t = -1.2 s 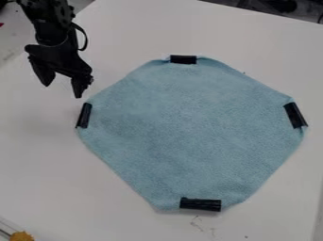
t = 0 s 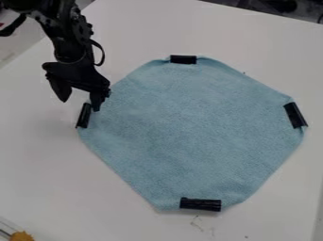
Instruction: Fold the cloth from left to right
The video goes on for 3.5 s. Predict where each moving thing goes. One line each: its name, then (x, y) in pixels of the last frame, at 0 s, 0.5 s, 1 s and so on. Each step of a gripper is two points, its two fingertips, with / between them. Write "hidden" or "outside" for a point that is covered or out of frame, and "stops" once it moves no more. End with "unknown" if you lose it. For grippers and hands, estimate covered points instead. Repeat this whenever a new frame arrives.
light blue cloth with black taped corners: (191, 131) (190, 131) (179, 131) (159, 131) (112, 130) (121, 131) (132, 129) (140, 128)
black robot gripper: (64, 102)/(96, 111) (69, 110)/(94, 118) (67, 114)/(80, 119) (52, 116)/(58, 119) (6, 112)/(12, 115) (37, 100)/(43, 103) (85, 97)/(91, 100) (113, 100)/(119, 103)

